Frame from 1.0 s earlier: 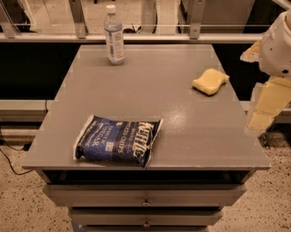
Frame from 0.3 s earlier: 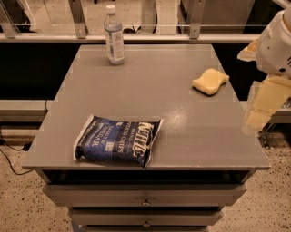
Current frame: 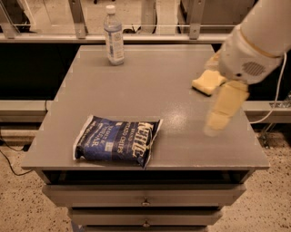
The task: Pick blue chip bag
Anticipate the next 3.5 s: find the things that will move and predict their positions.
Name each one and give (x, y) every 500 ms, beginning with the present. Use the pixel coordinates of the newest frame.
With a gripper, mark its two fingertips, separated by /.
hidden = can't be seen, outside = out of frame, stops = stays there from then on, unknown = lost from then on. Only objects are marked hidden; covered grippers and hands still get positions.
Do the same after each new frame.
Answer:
blue chip bag: (117, 140) (117, 140) (117, 140) (117, 140) (117, 140) (112, 144) (113, 135) (120, 115)
robot gripper: (211, 133)/(206, 66) (175, 138)/(175, 80) (148, 147)/(154, 93) (132, 159)/(141, 104) (122, 166)/(134, 111) (118, 159)/(129, 122) (122, 137)/(129, 119) (130, 115)/(137, 100)

